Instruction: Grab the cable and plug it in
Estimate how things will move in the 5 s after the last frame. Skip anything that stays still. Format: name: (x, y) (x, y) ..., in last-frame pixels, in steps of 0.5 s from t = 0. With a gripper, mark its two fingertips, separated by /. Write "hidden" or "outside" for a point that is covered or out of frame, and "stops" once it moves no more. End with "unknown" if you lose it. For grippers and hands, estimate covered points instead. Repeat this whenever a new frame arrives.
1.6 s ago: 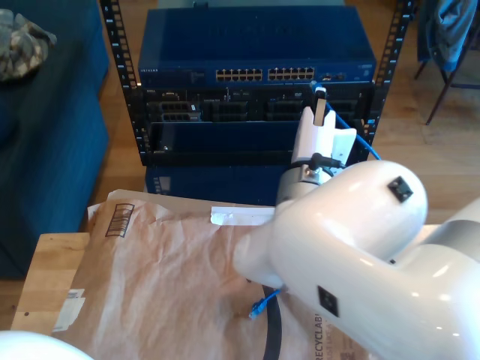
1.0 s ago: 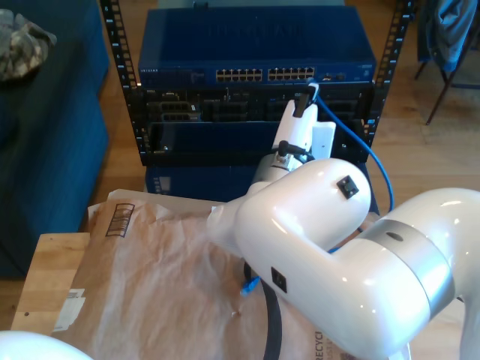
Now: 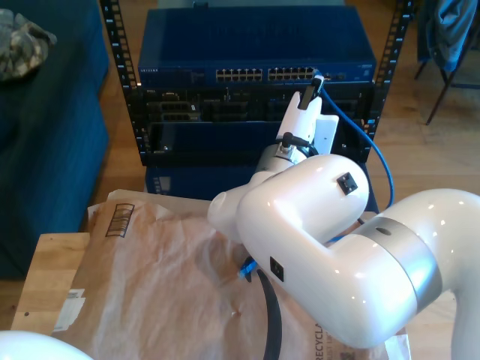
robot's right gripper: (316, 84)/(316, 87) (313, 84)/(312, 88) (309, 85)/(309, 88) (305, 84)/(305, 88) (308, 84)/(307, 88) (310, 82)/(310, 86) stops

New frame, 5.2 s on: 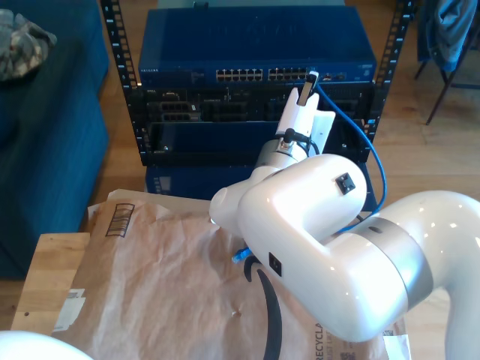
blue ethernet cable: (384, 195) (384, 195) (383, 195) (383, 195) (383, 197) (368, 209) stops
robot's right gripper: (312, 80)/(312, 83) (311, 81)/(310, 84) (311, 78)/(310, 82) (310, 78)/(309, 82) (307, 79)/(304, 92) (328, 83)/(323, 109) (442, 83)/(447, 131) outside outside outside outside

